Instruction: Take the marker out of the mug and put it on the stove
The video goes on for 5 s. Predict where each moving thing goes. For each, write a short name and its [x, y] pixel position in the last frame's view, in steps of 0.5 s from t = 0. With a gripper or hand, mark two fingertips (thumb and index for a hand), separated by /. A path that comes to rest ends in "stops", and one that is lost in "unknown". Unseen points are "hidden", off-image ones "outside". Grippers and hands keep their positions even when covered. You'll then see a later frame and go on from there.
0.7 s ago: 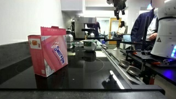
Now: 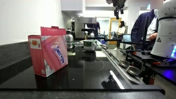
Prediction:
green marker: [90, 44] [90, 44] [90, 44] [90, 44] [90, 44] [90, 44] [90, 44] [89, 39] [86, 32] [78, 37] [74, 45]
hand on the left: outside outside outside [138, 42]/[136, 42] [138, 42]/[137, 43] [141, 26]/[140, 26] [145, 4]/[145, 1] outside outside outside outside
gripper: [117, 19]/[122, 14] [109, 20]/[108, 16] [101, 28]/[96, 27] [95, 37]/[91, 37] [94, 40]/[89, 41] [94, 42]/[90, 43] [93, 44]/[92, 44] [92, 37]/[91, 37] [91, 29]/[89, 29] [82, 37]/[81, 37] [79, 49]/[78, 50]

